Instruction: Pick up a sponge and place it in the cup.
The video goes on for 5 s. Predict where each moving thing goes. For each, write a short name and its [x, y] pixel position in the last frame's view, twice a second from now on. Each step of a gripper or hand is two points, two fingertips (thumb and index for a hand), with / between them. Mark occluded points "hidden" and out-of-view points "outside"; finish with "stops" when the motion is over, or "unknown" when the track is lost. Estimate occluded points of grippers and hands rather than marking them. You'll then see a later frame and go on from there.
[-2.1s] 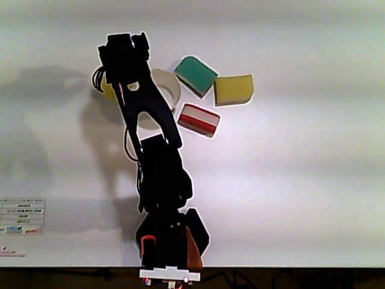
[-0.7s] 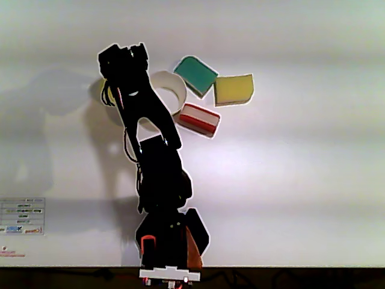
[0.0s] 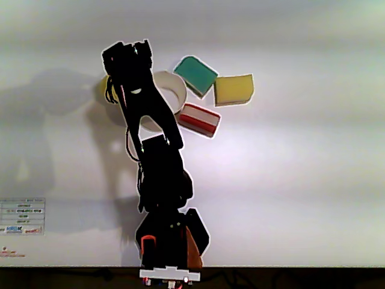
black robot gripper: [122, 86]/[145, 81] [120, 84]/[144, 79] [119, 83]/[142, 78] [119, 82]/[142, 77] [119, 82]/[142, 77] [117, 84]/[138, 78] [115, 85]/[134, 79] [114, 85]/[130, 80] [113, 82]/[126, 78] [111, 73]/[123, 70] [127, 62]/[139, 60]

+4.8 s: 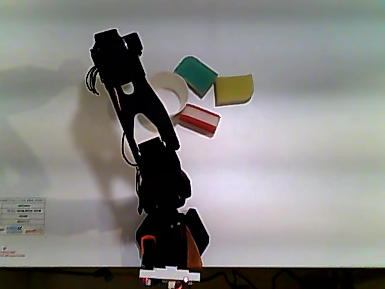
yellow sponge: hidden [157, 60] [163, 70] [169, 81] hidden hidden [168, 98] [168, 98] [168, 98] [173, 99] [159, 112]
white paper cup: [165, 95] [165, 95] [165, 95] [165, 95] [165, 95] [165, 95] [165, 95] [165, 95] [165, 95] [170, 95] [158, 102]
black robot gripper: [109, 64]/[120, 60] [149, 61]/[161, 59] [155, 72]/[167, 70] [161, 82]/[174, 81] [162, 80]/[178, 79] [163, 69]/[177, 68] [169, 72]/[177, 71] [175, 88]/[180, 88] [177, 102]/[182, 102] [177, 112]/[182, 112] [175, 124]/[181, 124]

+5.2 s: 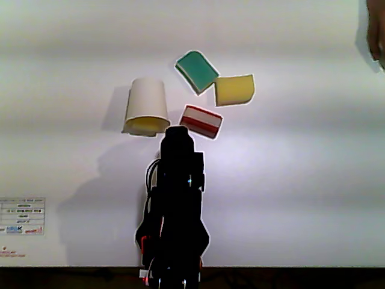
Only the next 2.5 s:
yellow sponge: [146, 119] [135, 119] [146, 118] [152, 118] [140, 119] [149, 119]
white paper cup: [147, 107] [136, 106] [147, 106] [152, 106] [141, 107] [150, 107]
black robot gripper: [174, 129]/[180, 129] [174, 138]/[179, 138] [174, 132]/[180, 132] [174, 129]/[180, 129] [174, 140]/[180, 140] [176, 140]/[182, 140]
human hand: [375, 58]/[384, 69] [381, 58]/[384, 60] outside outside outside outside

